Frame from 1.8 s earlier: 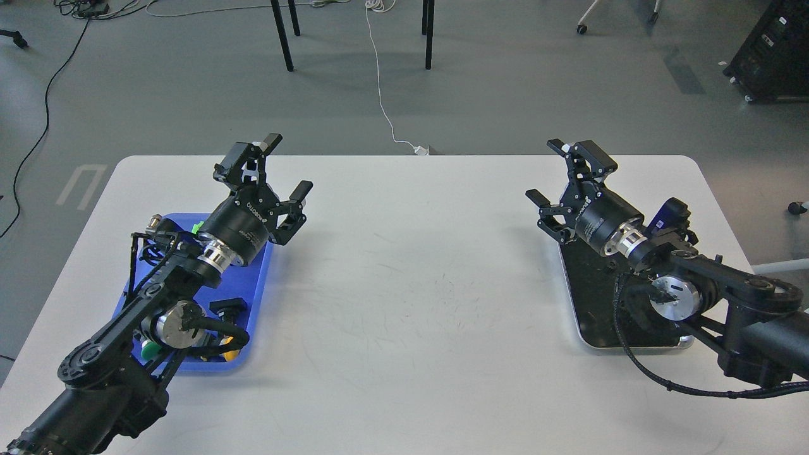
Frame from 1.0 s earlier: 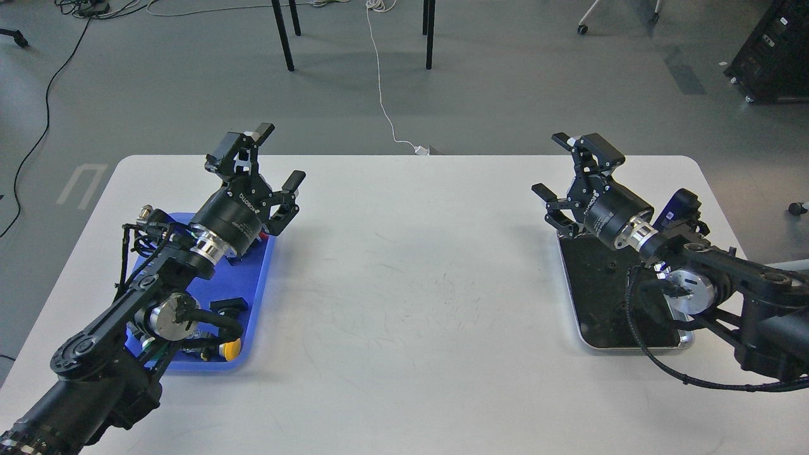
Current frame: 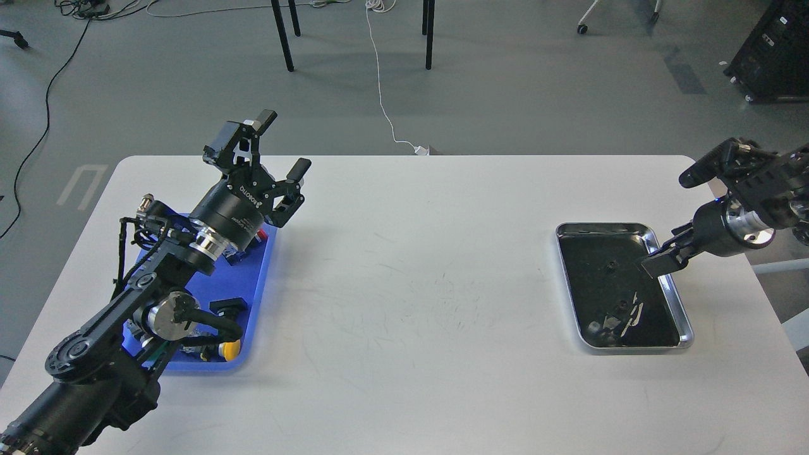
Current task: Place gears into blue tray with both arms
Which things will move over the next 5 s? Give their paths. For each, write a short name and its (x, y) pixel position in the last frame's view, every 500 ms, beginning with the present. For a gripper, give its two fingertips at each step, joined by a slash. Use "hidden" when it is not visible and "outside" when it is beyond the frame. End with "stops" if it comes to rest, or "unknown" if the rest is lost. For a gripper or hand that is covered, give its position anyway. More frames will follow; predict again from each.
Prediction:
small black gear: (612, 264) (612, 264) (612, 264) (612, 264) (610, 266) (609, 259) (531, 240) (448, 252) (431, 274) (433, 288) (435, 294)
robot's left gripper: (271, 115)/(305, 159) (269, 113)/(303, 157) (269, 114)/(304, 158) (267, 113)/(302, 157) (266, 112)/(301, 157) (267, 112)/(301, 156) (261, 110)/(295, 154) (241, 102)/(277, 147) (241, 105)/(277, 150) (240, 112)/(276, 157) (240, 112)/(275, 157)
robot's right gripper: (643, 267)/(677, 240) (612, 274)/(637, 252) (608, 280)/(632, 260) (597, 275)/(621, 257) (604, 274)/(614, 267) (610, 274)/(615, 269) (539, 212)/(544, 206) (430, 267)/(435, 261) (425, 271)/(429, 265) (430, 291)/(435, 283) (427, 301)/(437, 287)

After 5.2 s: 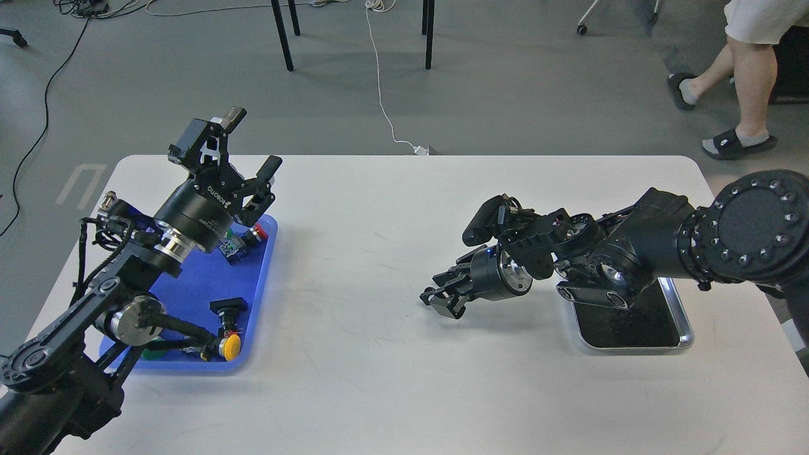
small black gear: (436, 294) (436, 294) (436, 294) (436, 294) (436, 294) (436, 294) (436, 294) (413, 255) (295, 250) (194, 253) (174, 268)
robot's left gripper: (240, 112)/(275, 157) (240, 113)/(276, 157) (275, 117)/(299, 161) (452, 235)/(424, 223) (466, 299)/(446, 260) (451, 307)/(438, 278) (443, 299)/(441, 294) (428, 265)/(425, 259) (291, 236)/(286, 231) (193, 256)/(187, 252) (181, 270)/(174, 266)
robot's right gripper: (426, 303)/(440, 283) (397, 279)/(425, 248) (461, 167)/(484, 191) (582, 140)/(553, 185) (629, 155)/(599, 199) (632, 156)/(602, 201) (630, 160)/(601, 205) (626, 161)/(597, 206) (619, 164)/(591, 209) (616, 166)/(588, 211) (617, 170)/(590, 215)

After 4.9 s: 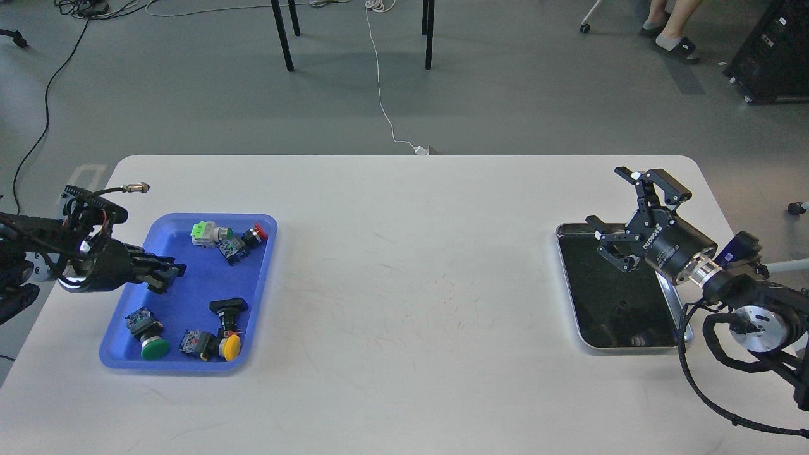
small black gear: (623, 306) (623, 306) (623, 306) (623, 306) hidden hidden (623, 306) (623, 306) (623, 306) (617, 305) (577, 259)
robot's left gripper: (182, 269)/(174, 265) (172, 274)/(153, 263) (199, 238)/(163, 220) (286, 92)/(284, 131) (272, 110)/(299, 153) (268, 108)/(297, 152) stops
robot's right gripper: (617, 170)/(590, 215) (615, 172)/(589, 216) (618, 172)/(591, 216) (620, 171)/(594, 216) (605, 186)/(614, 222) (614, 274)/(650, 252) (626, 309)/(656, 285) (609, 309)/(631, 289) (616, 312)/(629, 301) (615, 308)/(623, 302) (576, 264)/(584, 257)

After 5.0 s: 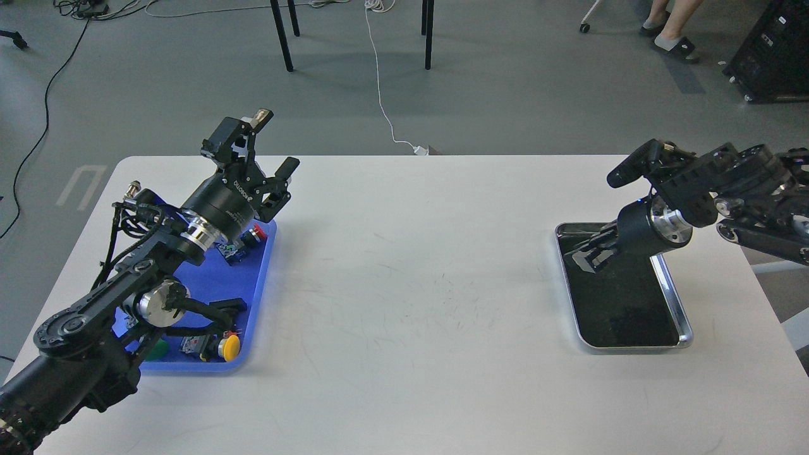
small black gear: (575, 257) (445, 272) (422, 294) (421, 296) (425, 290) (425, 289) (425, 289) (425, 289) (425, 288) (381, 260) (263, 255)
robot's left gripper: (266, 114)/(293, 158) (247, 109)/(276, 154) (236, 117)/(266, 161) (236, 120)/(266, 163) (228, 115)/(259, 159) (326, 148)/(326, 178) (437, 292)/(412, 255) (447, 301)/(433, 272) (426, 298)/(422, 290) (403, 264)/(401, 259) (243, 252)/(239, 248)
robot's right gripper: (573, 263)/(581, 256) (441, 277)/(447, 268) (420, 297)/(427, 288) (414, 308)/(431, 283) (413, 217)/(447, 212) (534, 128)/(519, 174) (613, 162)/(578, 203) (634, 164)/(596, 205) (636, 163)/(597, 205) (635, 164)/(597, 206) (626, 168)/(589, 210)

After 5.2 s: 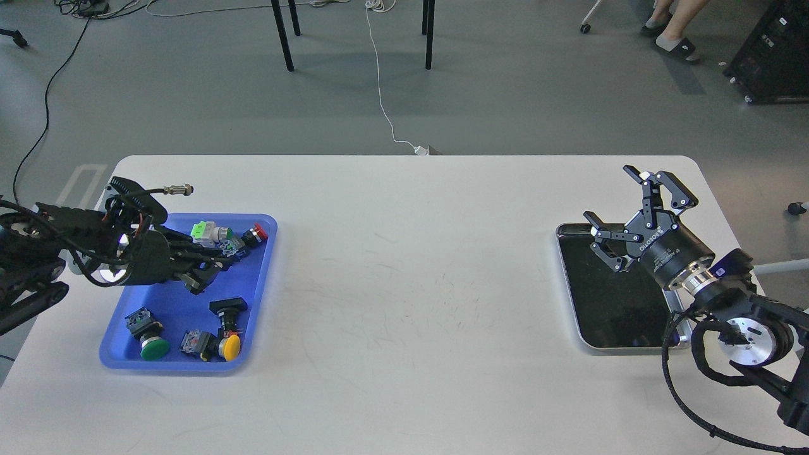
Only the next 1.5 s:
small black gear: (220, 260) (200, 282) stops
robot's left gripper: (228, 262)/(223, 258) (205, 285)/(198, 280) (213, 291)/(183, 267) (267, 164)/(234, 162)

